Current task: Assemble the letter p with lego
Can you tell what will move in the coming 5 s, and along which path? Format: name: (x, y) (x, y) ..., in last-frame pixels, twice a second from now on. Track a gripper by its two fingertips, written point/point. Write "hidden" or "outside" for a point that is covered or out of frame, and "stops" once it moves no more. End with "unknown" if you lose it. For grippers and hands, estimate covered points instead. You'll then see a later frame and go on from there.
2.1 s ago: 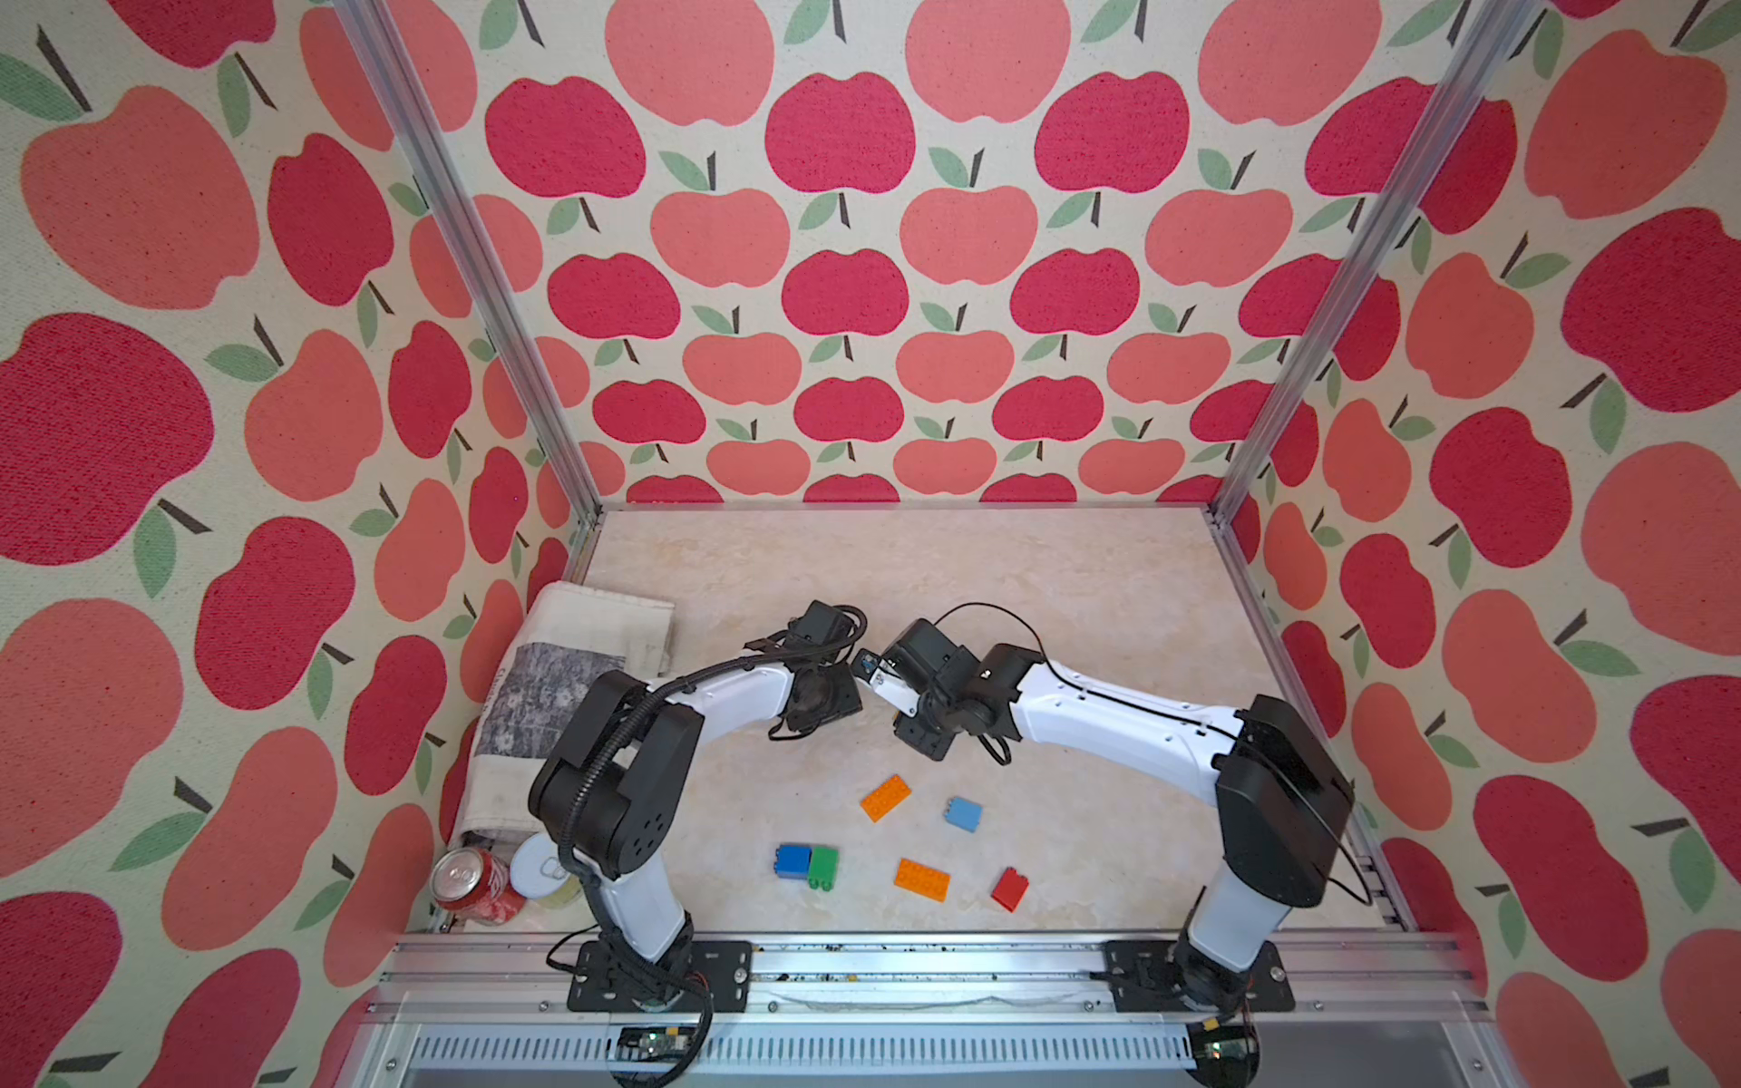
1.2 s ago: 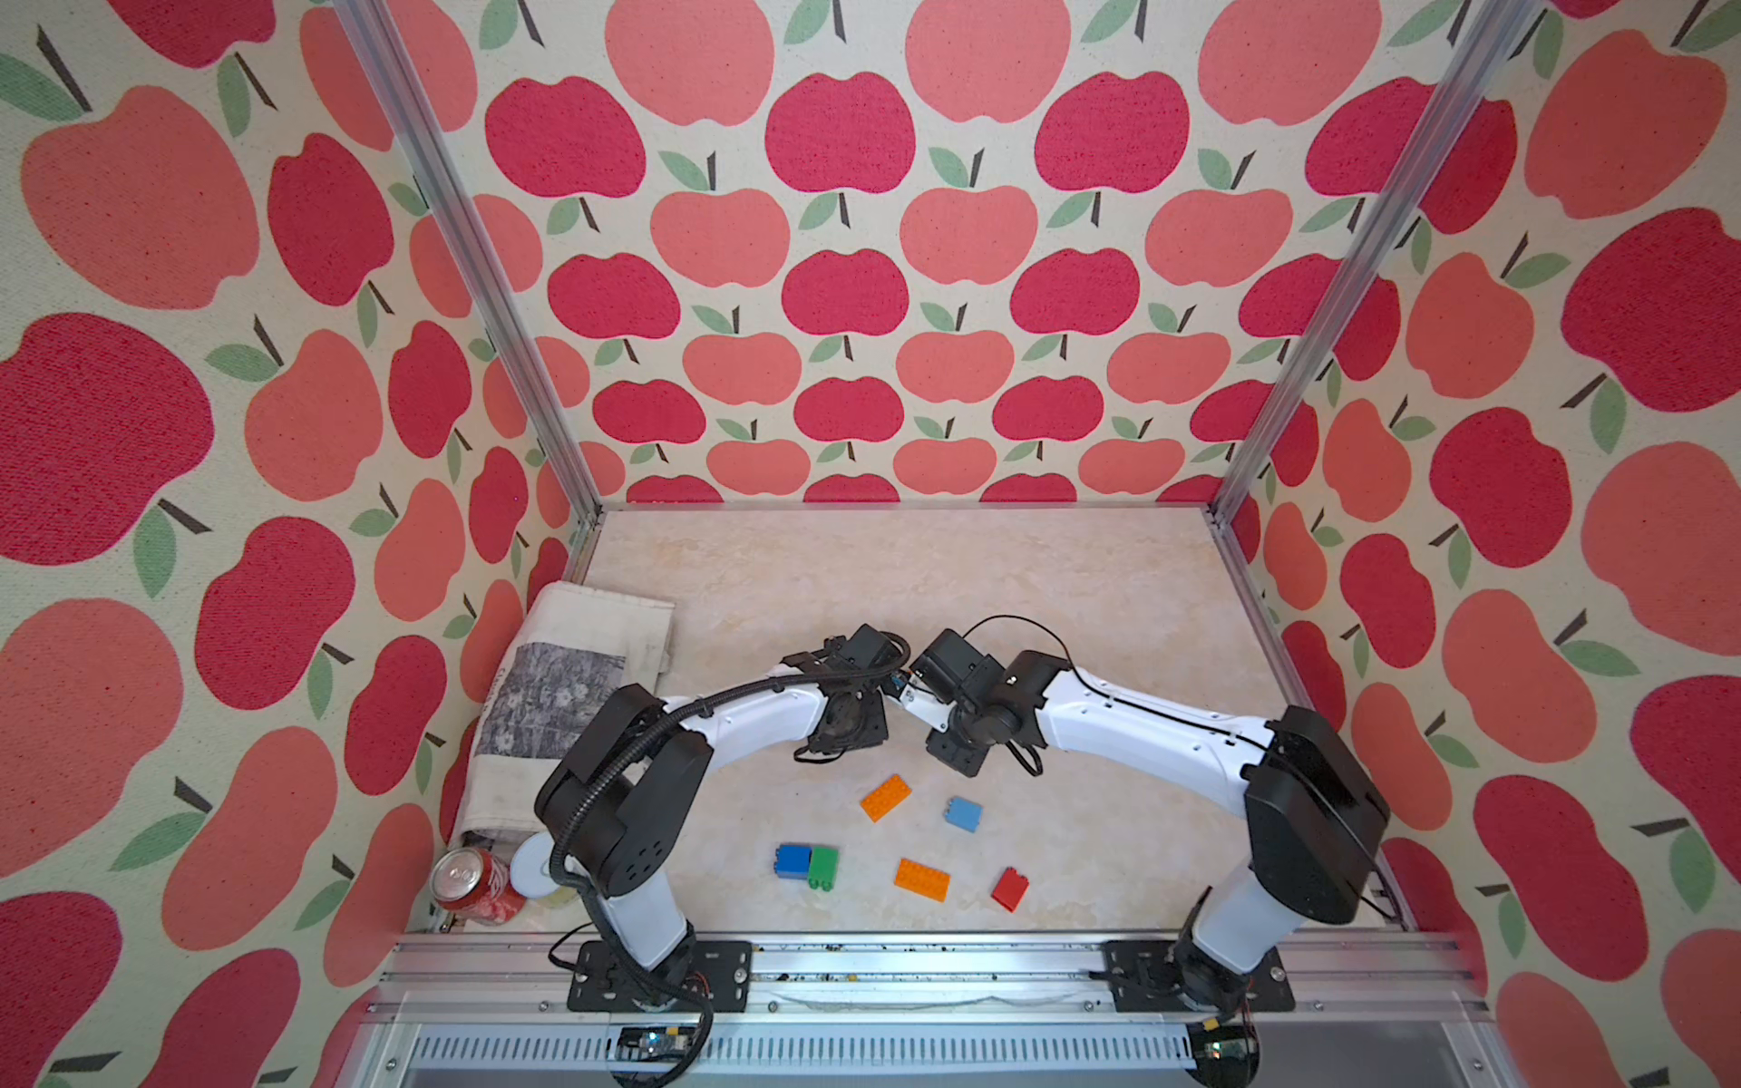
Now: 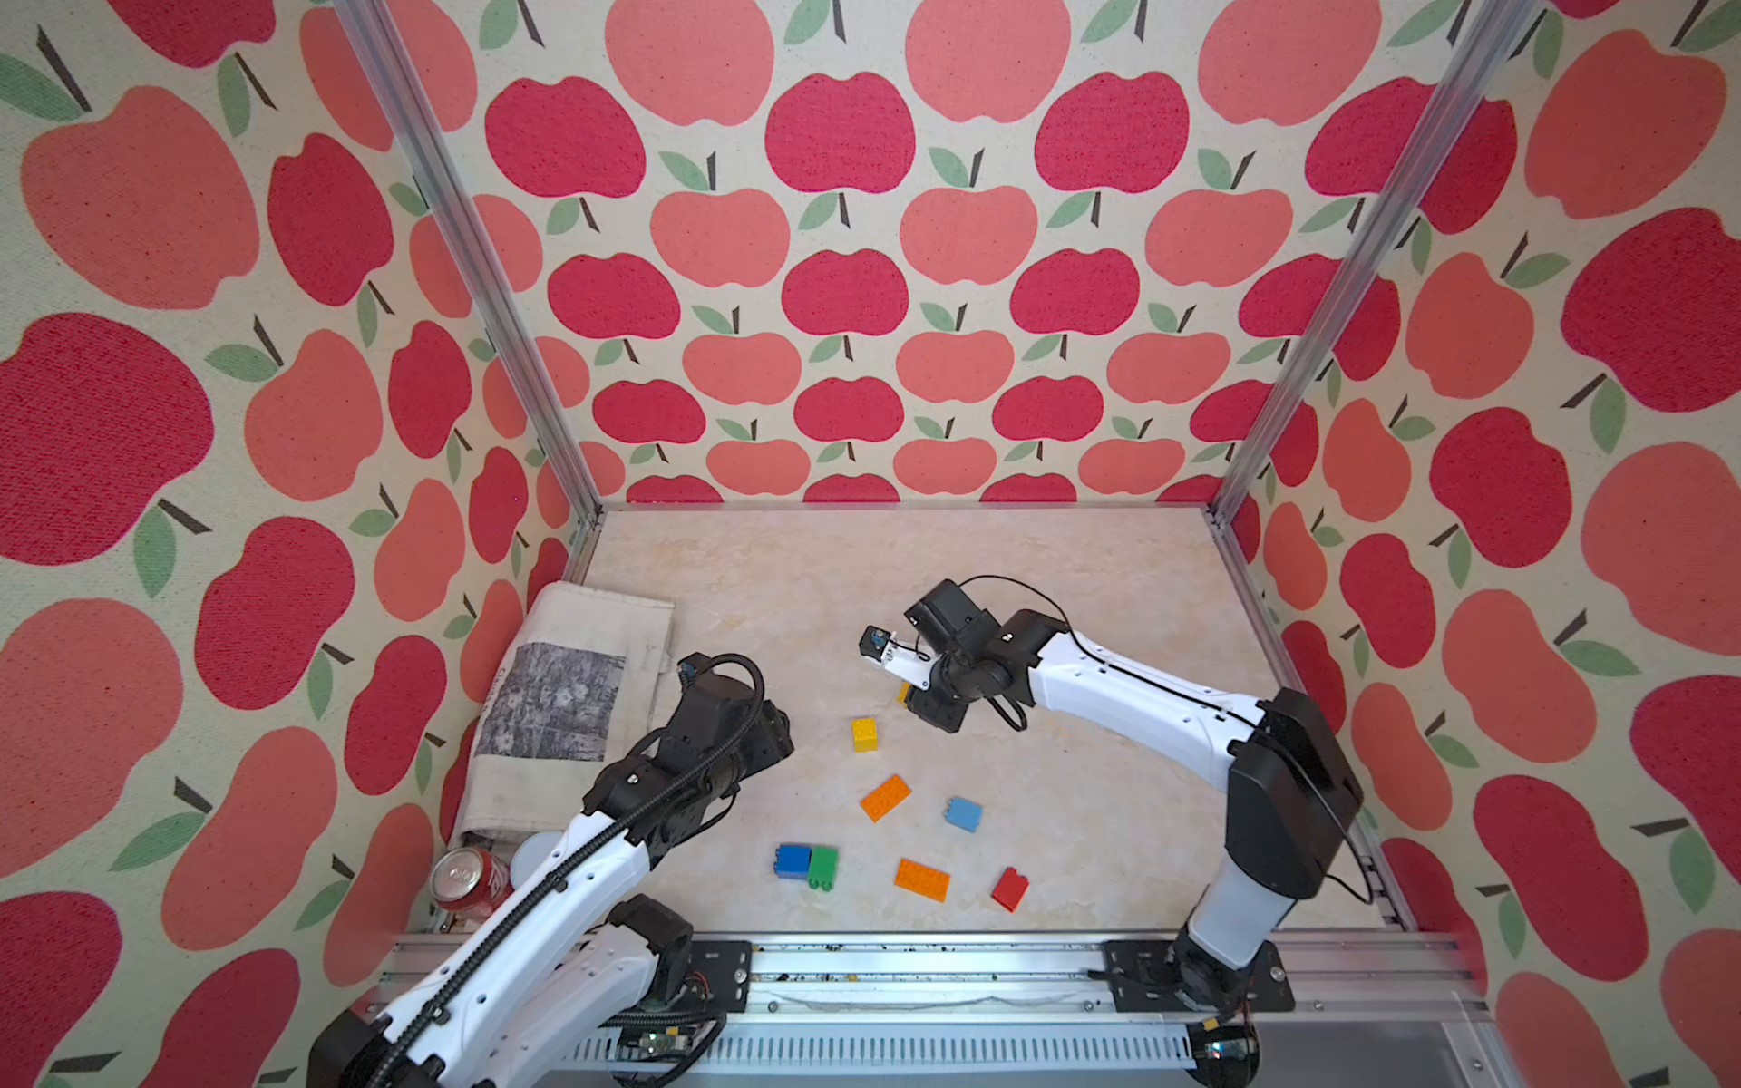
robot's left gripper: (742, 741)/(786, 719) (696, 745)/(744, 722) (692, 752)/(742, 727) (690, 759)/(739, 733) (690, 764)/(739, 739) (692, 768)/(741, 743) stops
robot's right gripper: (913, 708)/(922, 687) (882, 721)/(885, 698) (873, 725)/(874, 703) (877, 735)/(874, 713) (872, 732)/(867, 710) (874, 730)/(868, 709) (869, 730)/(863, 709) stops

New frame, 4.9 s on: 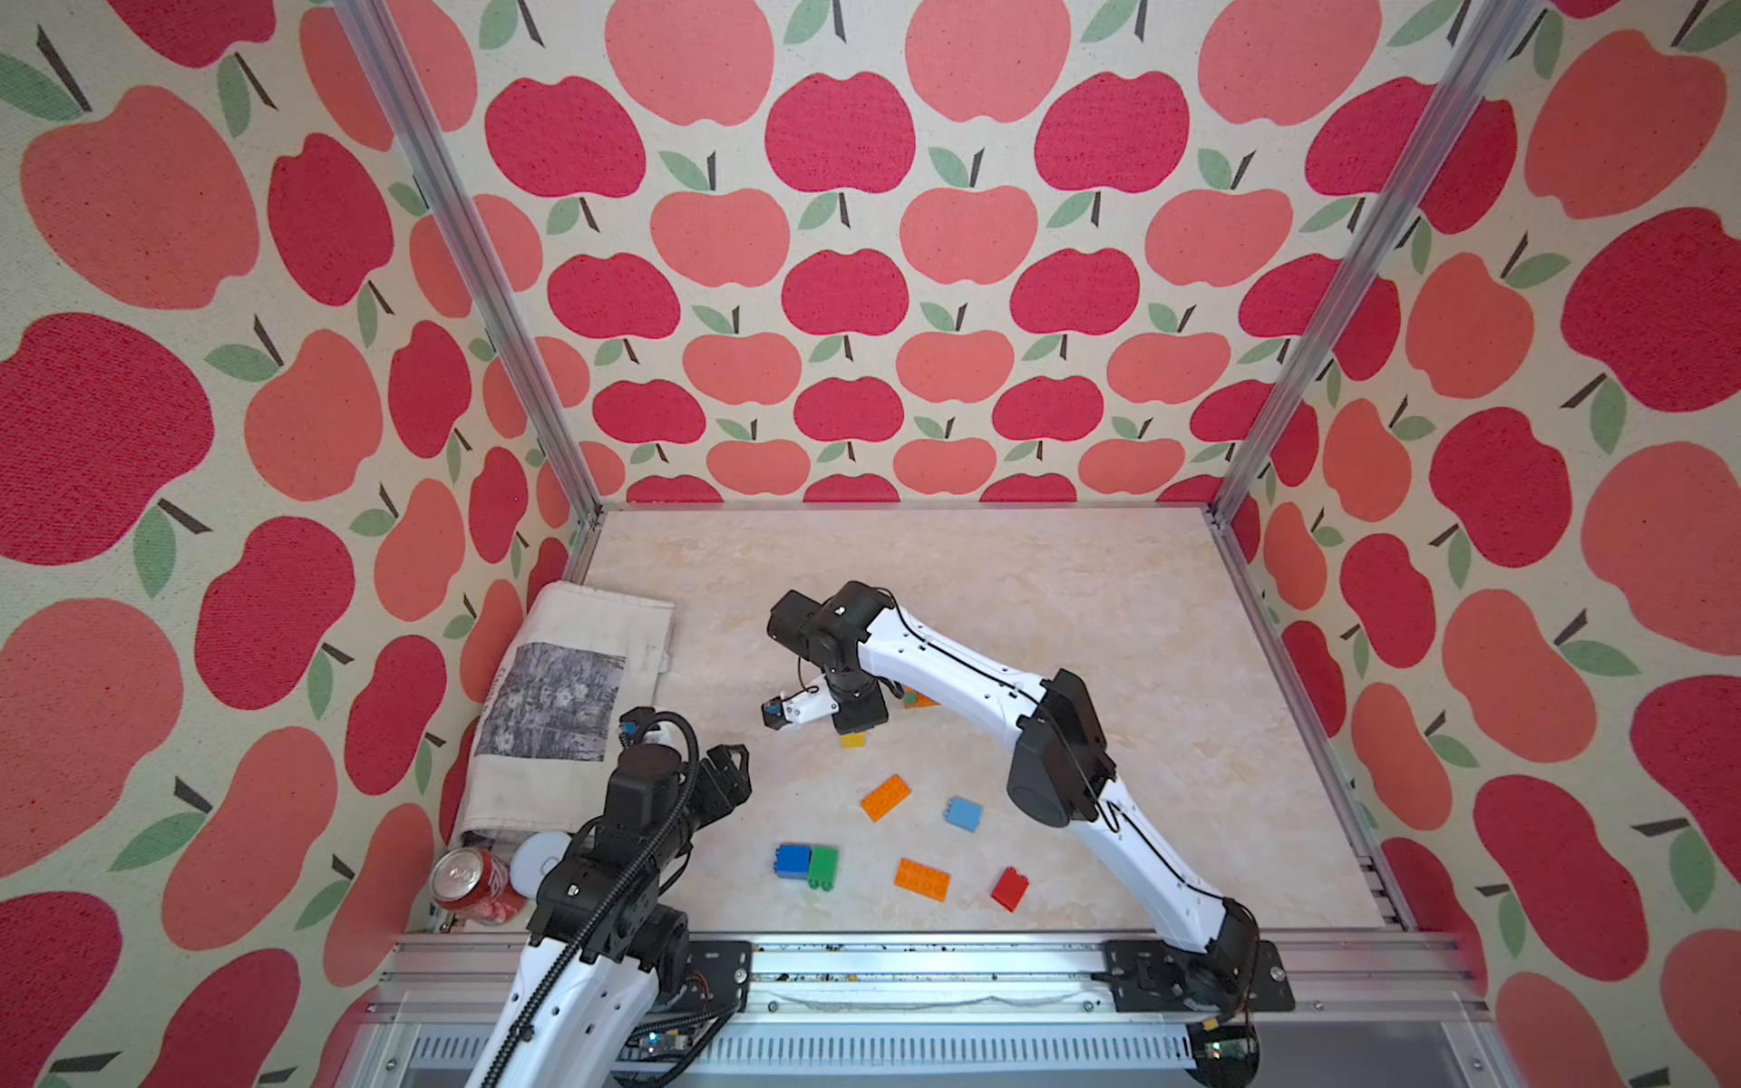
yellow lego brick: (852, 732) (852, 732) (852, 732) (852, 732) (860, 740) (873, 753) stops
robot's left gripper: (697, 776)/(744, 751) (701, 778)/(746, 753) (715, 770)/(754, 747) (774, 753)/(802, 733) (836, 730)/(858, 715) (867, 751)/(890, 737) (813, 741)/(839, 724) (717, 766)/(749, 745) (720, 784)/(753, 763) stops
robot's right gripper: (860, 728)/(854, 707) (858, 730)/(852, 709) (873, 724)/(868, 702) (917, 712)/(918, 689) (934, 714)/(939, 692) (931, 711)/(937, 689) (917, 731)/(924, 711) (886, 741)/(897, 722) (877, 743)/(890, 726) stops

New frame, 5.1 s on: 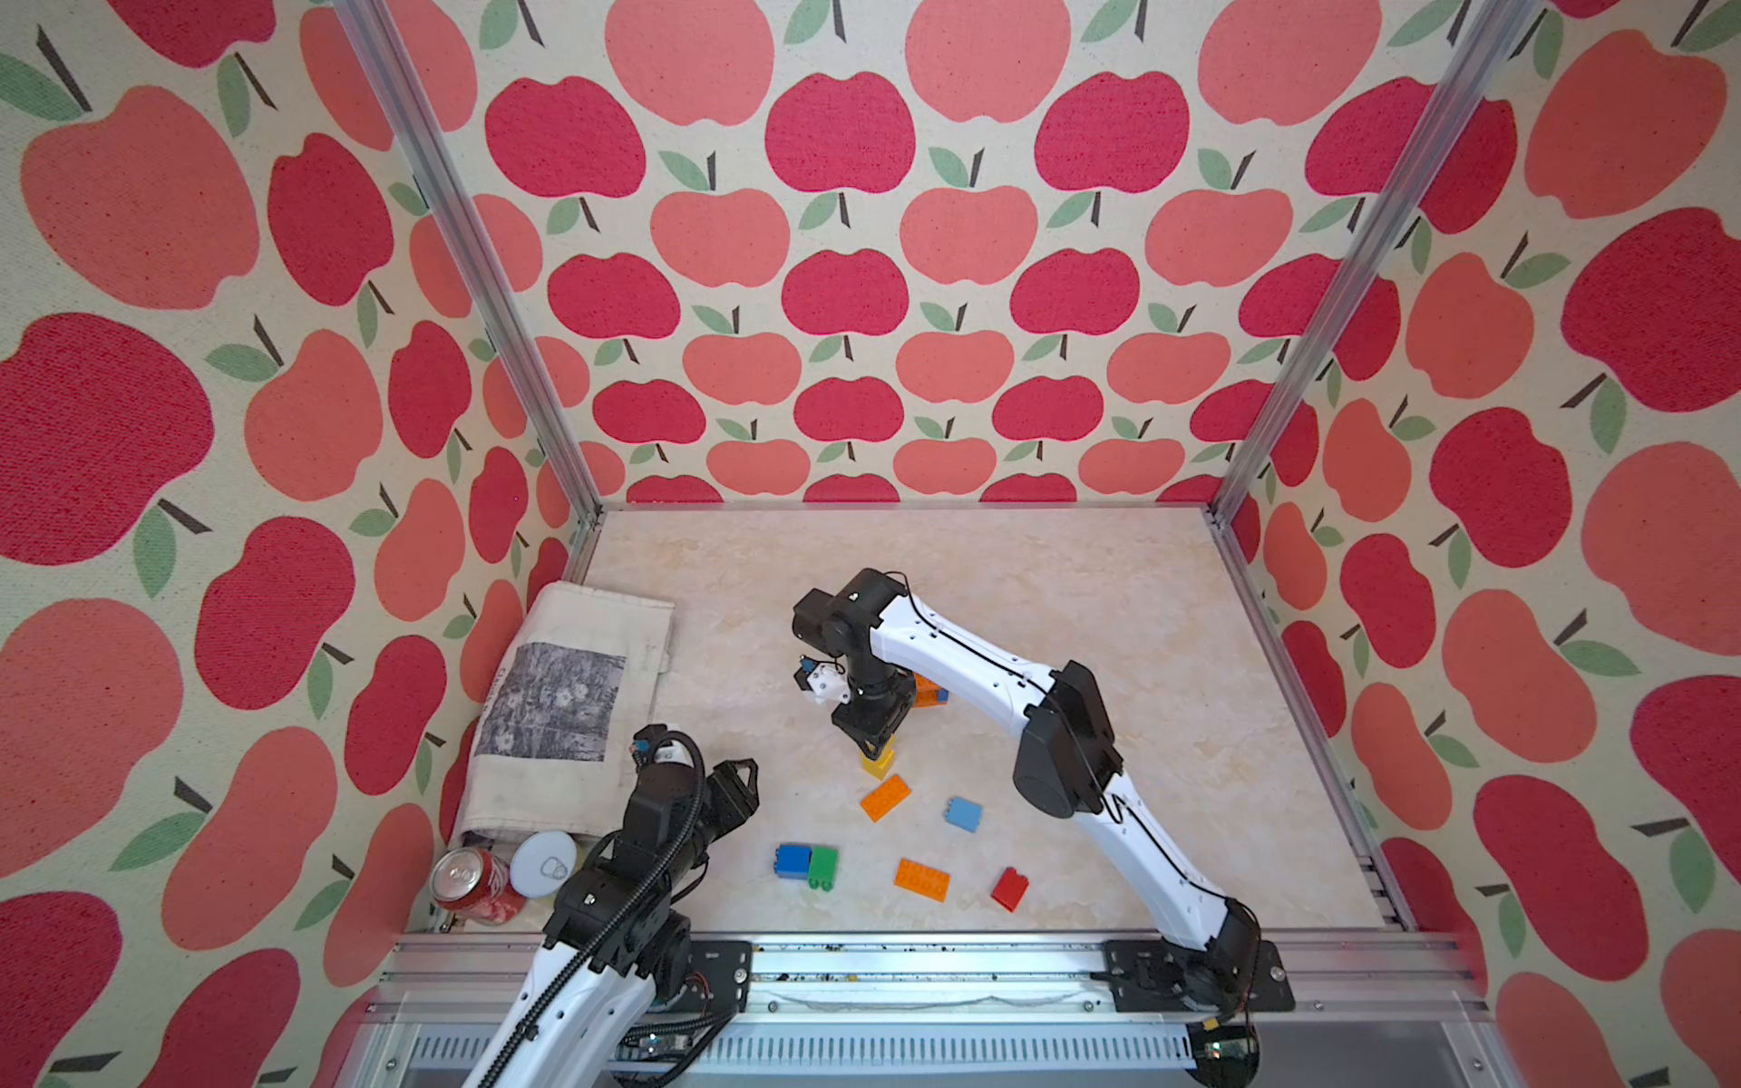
robot's left gripper: (721, 785)/(753, 765) (721, 786)/(753, 765) (723, 789)/(756, 769) (723, 789)/(756, 769) (723, 789)/(756, 769) (723, 790)/(756, 769) (728, 793)/(763, 771) (771, 790)/(811, 775) (831, 779)/(876, 774) (840, 761)/(882, 755) (824, 755)/(865, 745)
robot's right gripper: (872, 757)/(885, 739) (876, 758)/(888, 740) (874, 758)/(887, 740) (869, 754)/(882, 736) (867, 750)/(880, 732) (867, 738)/(889, 708) (857, 722)/(882, 685) (930, 700)/(941, 662) (944, 699)/(944, 661) (937, 691)/(937, 655) (934, 692)/(933, 668)

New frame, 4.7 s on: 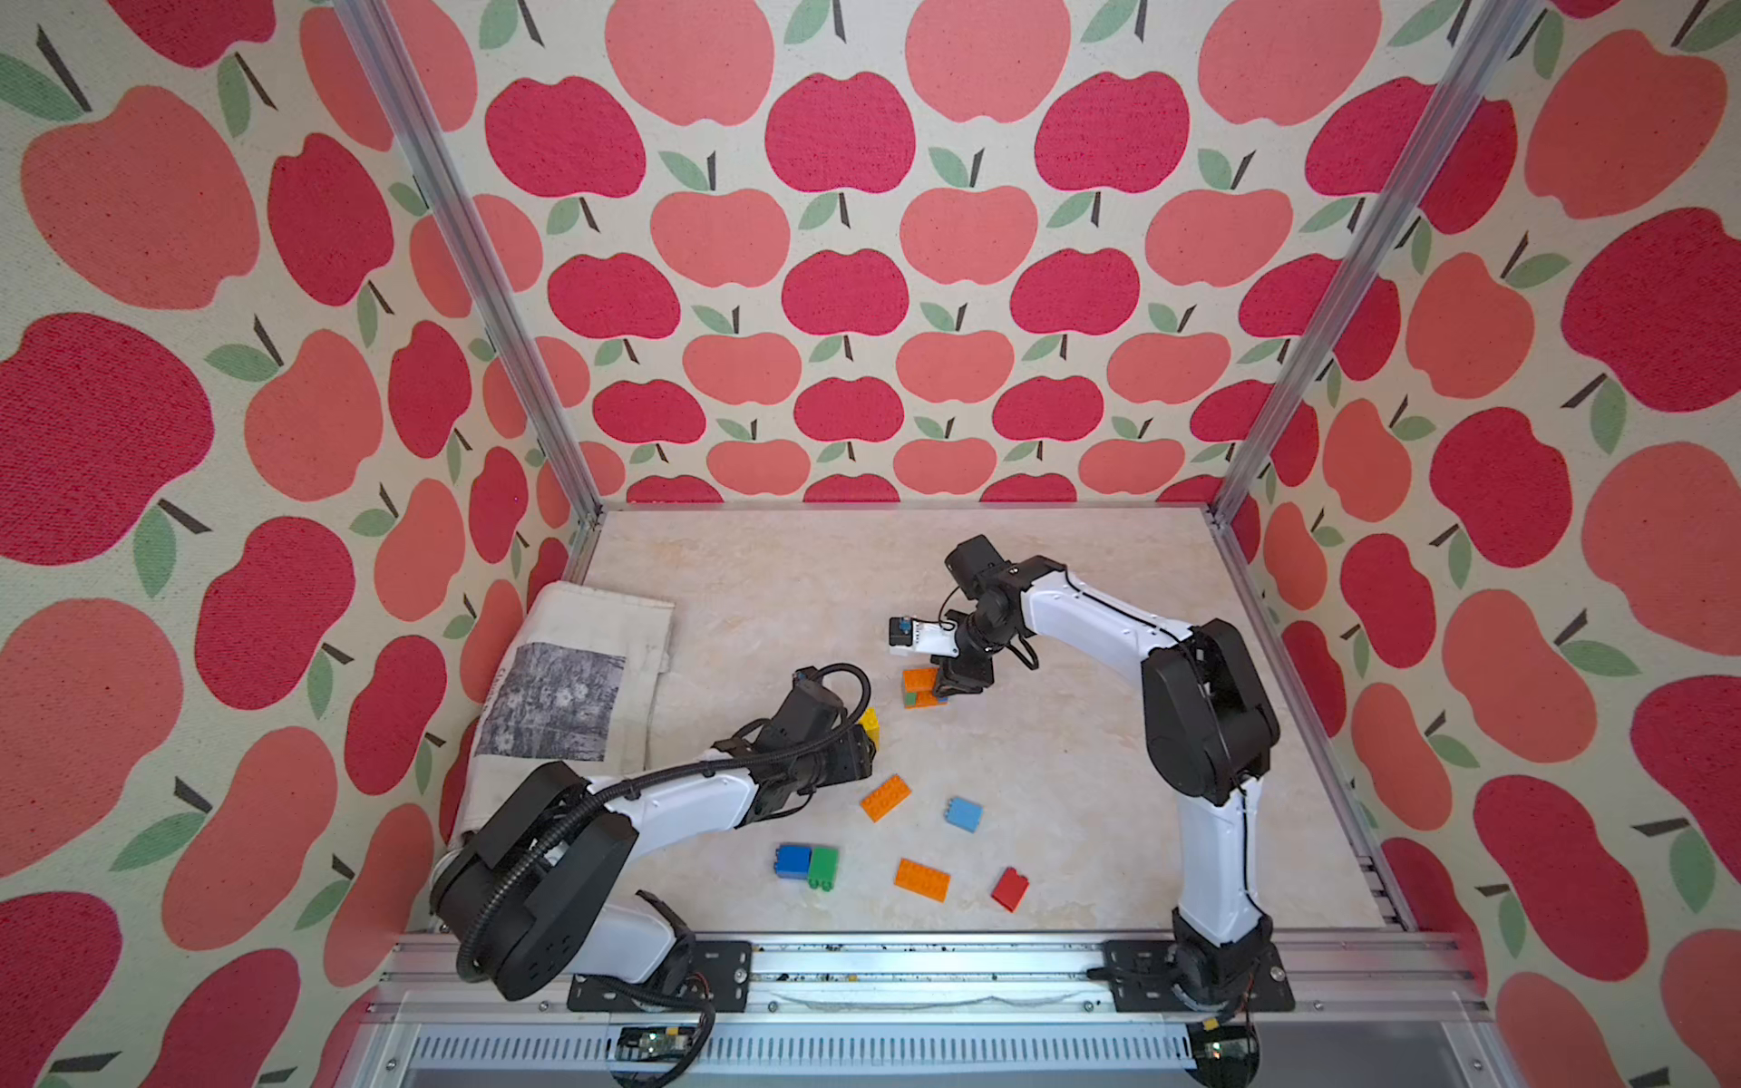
orange and green lego assembly: (925, 688) (925, 685) (922, 680) (891, 682) (875, 689) stops
robot's left gripper: (832, 756)/(873, 748) (824, 755)/(865, 746) (806, 747)/(848, 739) (773, 737)/(811, 723) (775, 740)/(813, 726) (775, 740)/(812, 726) (775, 741)/(813, 727) (784, 736)/(820, 723) (804, 709)/(837, 699) (822, 694)/(847, 687) (840, 698)/(860, 691)
robot's right gripper: (936, 694)/(935, 662) (933, 690)/(932, 671) (933, 684)/(932, 664) (903, 689)/(900, 667) (889, 698)/(885, 676) stops

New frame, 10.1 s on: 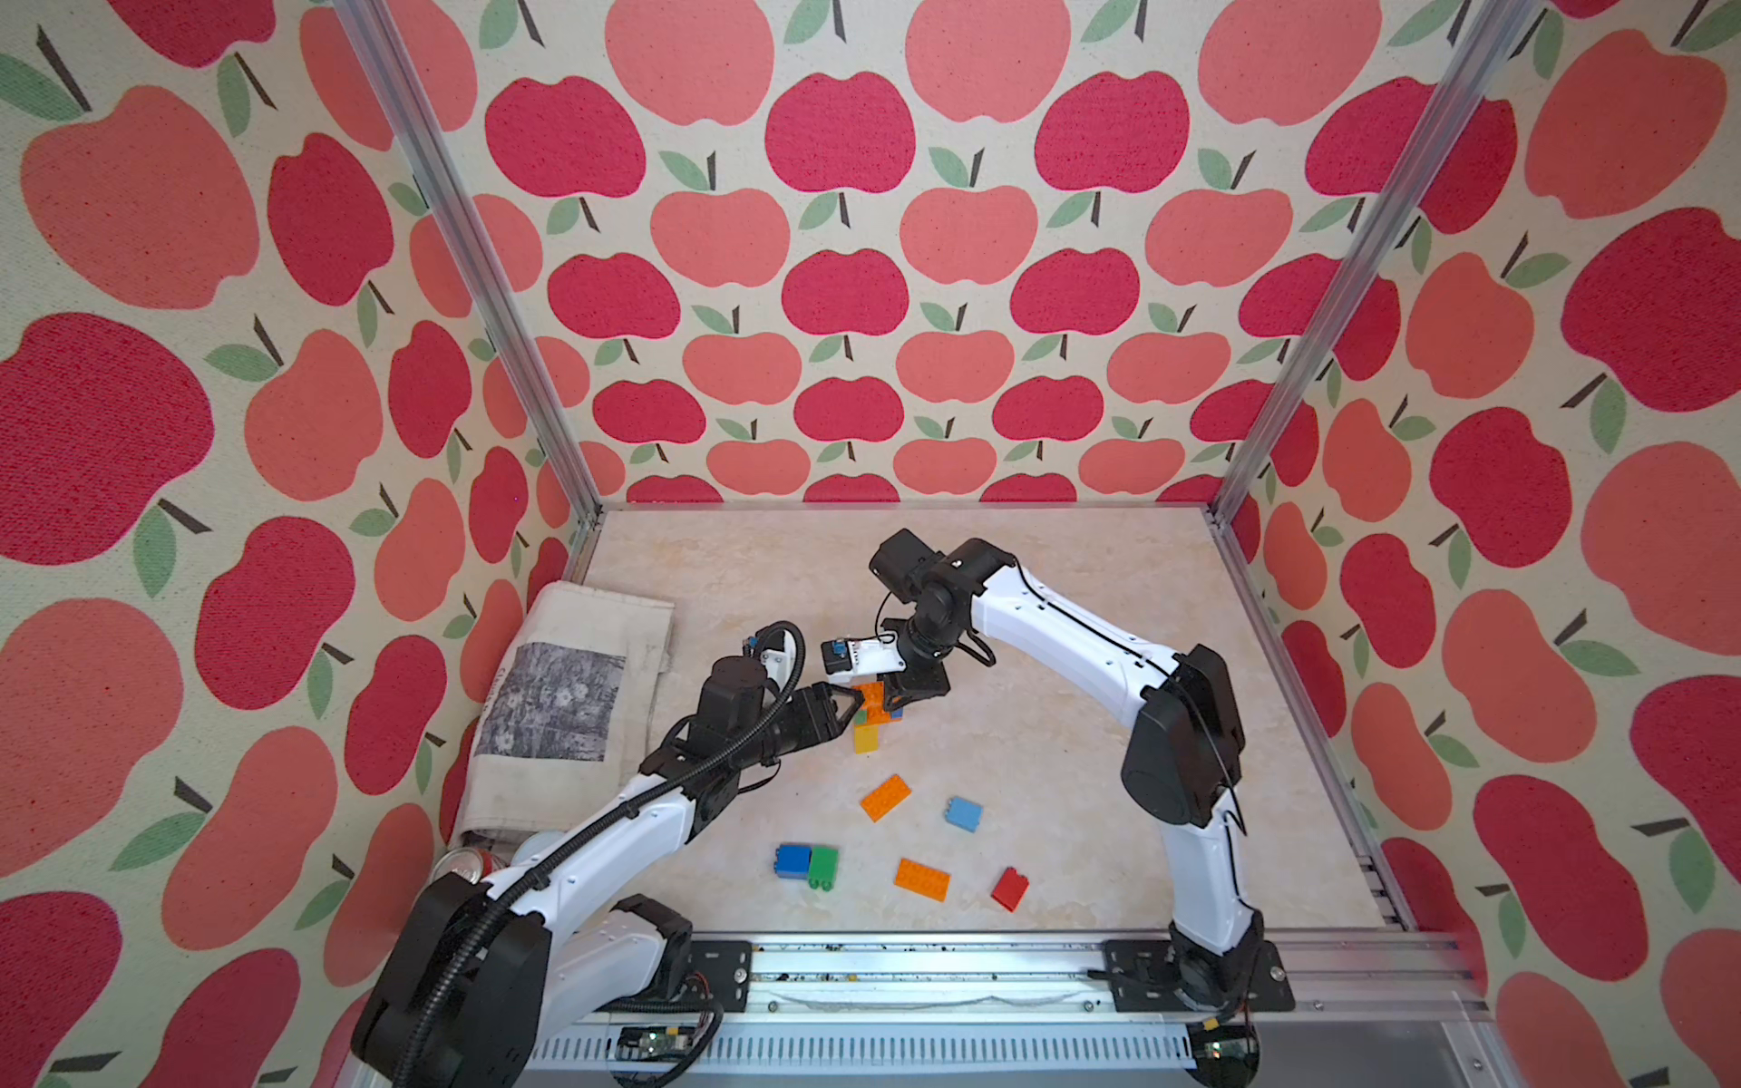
robot's right gripper: (888, 708)/(883, 687) (889, 707)/(883, 685) (887, 707)/(881, 686) (887, 709)/(882, 688) (881, 714)/(875, 682) (874, 703)/(870, 662) (864, 692)/(862, 645) (859, 692)/(858, 643) (858, 692)/(857, 643) (873, 679)/(875, 631) (880, 691)/(892, 655)

